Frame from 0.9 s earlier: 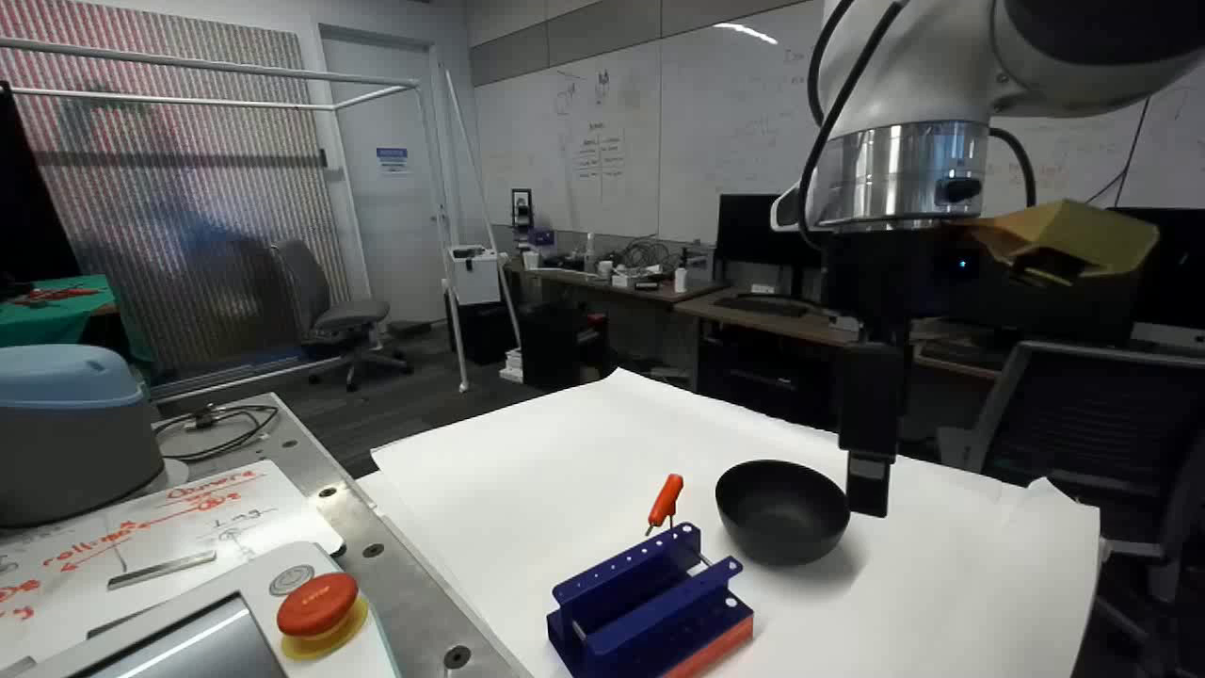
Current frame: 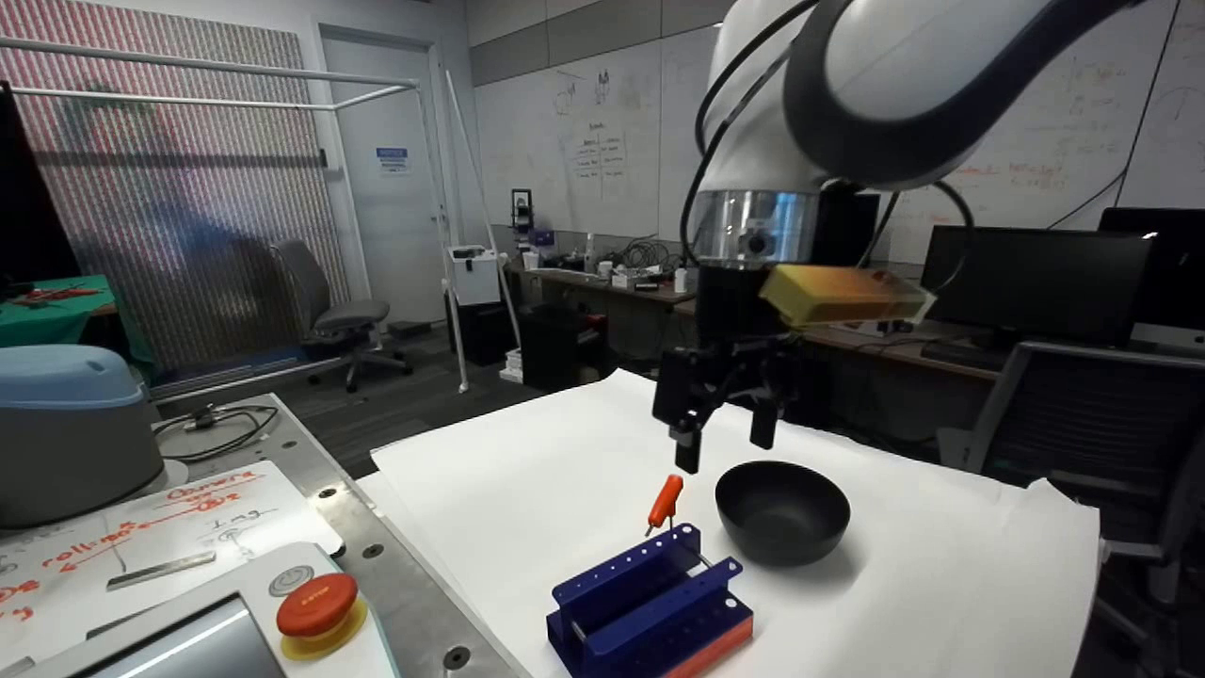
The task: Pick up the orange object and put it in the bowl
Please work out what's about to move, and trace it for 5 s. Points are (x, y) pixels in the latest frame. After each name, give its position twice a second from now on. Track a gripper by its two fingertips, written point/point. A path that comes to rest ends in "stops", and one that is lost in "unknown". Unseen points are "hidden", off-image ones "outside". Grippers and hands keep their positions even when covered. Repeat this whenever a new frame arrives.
orange-handled hex key: (666, 505) (667, 505) (672, 505) (658, 505) (647, 450) (724, 404) (762, 449) (787, 516) (802, 561) stops
blue metal tool rack: (648, 610) (648, 610) (648, 610) (632, 612) (618, 610) stops
gripper: (758, 446)/(690, 470) (701, 473)/(625, 487) (680, 496)/(627, 504) (666, 508)/(649, 510) (651, 453)/(632, 455) (728, 381)/(709, 385) (786, 445)/(770, 452) (787, 463)/(757, 475) (761, 460)/(690, 476) (754, 446)/(678, 455) (755, 456)/(680, 466)

